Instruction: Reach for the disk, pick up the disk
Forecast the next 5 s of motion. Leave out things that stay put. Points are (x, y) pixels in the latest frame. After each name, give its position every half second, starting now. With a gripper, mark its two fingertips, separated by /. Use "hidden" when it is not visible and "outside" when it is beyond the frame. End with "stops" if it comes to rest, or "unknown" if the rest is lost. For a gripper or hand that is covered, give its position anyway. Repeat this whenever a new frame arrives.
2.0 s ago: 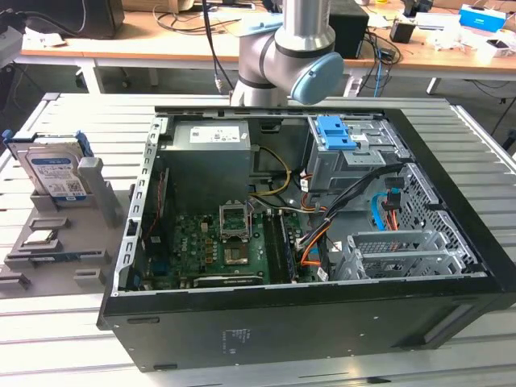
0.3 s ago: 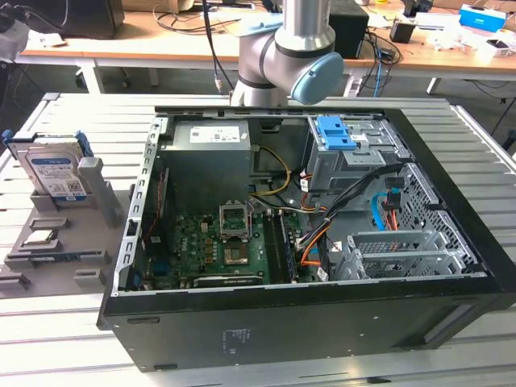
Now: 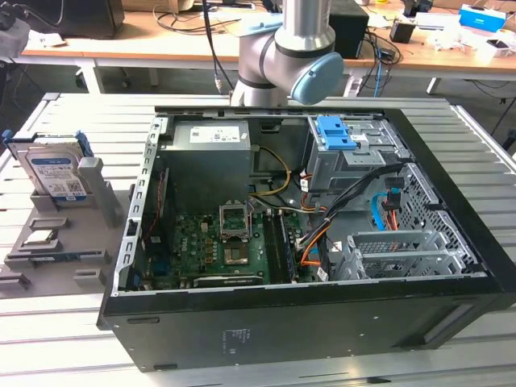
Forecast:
gripper: outside outside outside outside outside outside outside outside outside outside (4, 125)/outside

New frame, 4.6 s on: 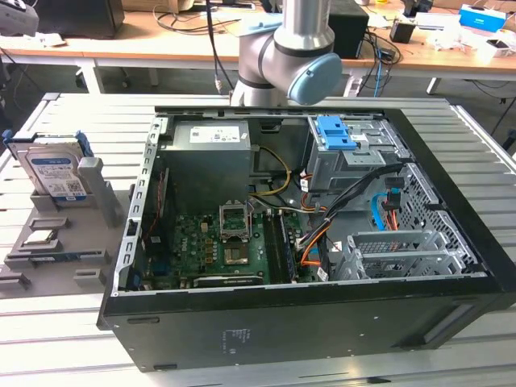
gripper: outside (5, 124)/outside (14, 125)/(2, 141) (23, 128)/(13, 144) (29, 135)/(19, 151) (33, 142)/(23, 158) (37, 150)/(28, 166) (39, 153)/(30, 169) stops

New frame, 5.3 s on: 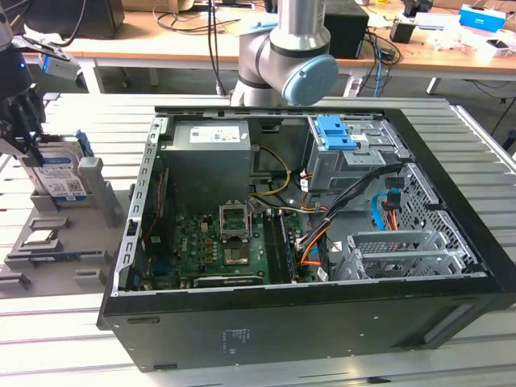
hard disk in blue caddy: (57, 171) (57, 170) (56, 168) (55, 165) (54, 162) (53, 159) (52, 157) (51, 154) (49, 151) (47, 146) (45, 142)
gripper: (38, 156)/(32, 167) (38, 156)/(32, 167) (36, 153)/(30, 164) (35, 150)/(28, 161) (32, 146)/(26, 157) (31, 143)/(24, 154) (29, 140)/(22, 151) (28, 138)/(21, 149) (25, 134)/(18, 145) (23, 130)/(16, 141) (20, 125)/(13, 136)

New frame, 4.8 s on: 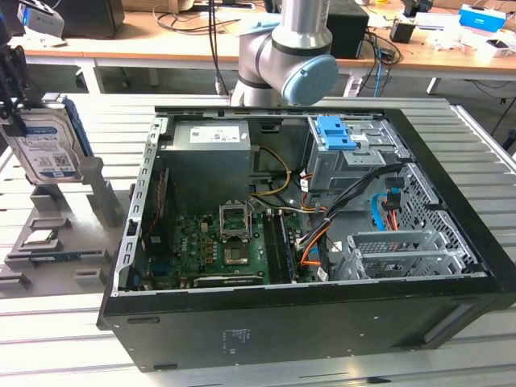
hard disk in blue caddy: (46, 143) (44, 139) (42, 134) (39, 128) (37, 123) (34, 117) (32, 112) (29, 107) (26, 100) (23, 93) (20, 85)
gripper: (22, 127)/(14, 138) (19, 123)/(12, 134) (16, 118)/(8, 128) (12, 110)/(4, 120) (9, 105)/(1, 116) (5, 99)/outside (1, 92)/outside outside outside outside outside

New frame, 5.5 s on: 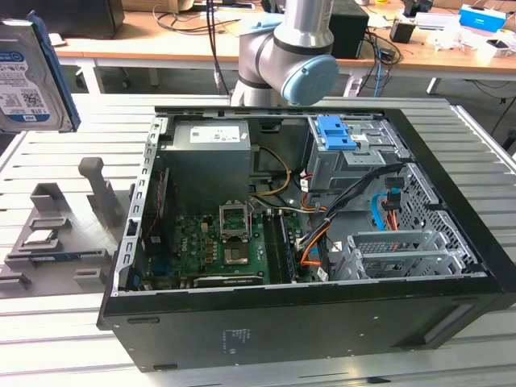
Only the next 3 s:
hard disk in blue caddy: (17, 77) (12, 64) (9, 53) (8, 48) (7, 46) (16, 45) (26, 45)

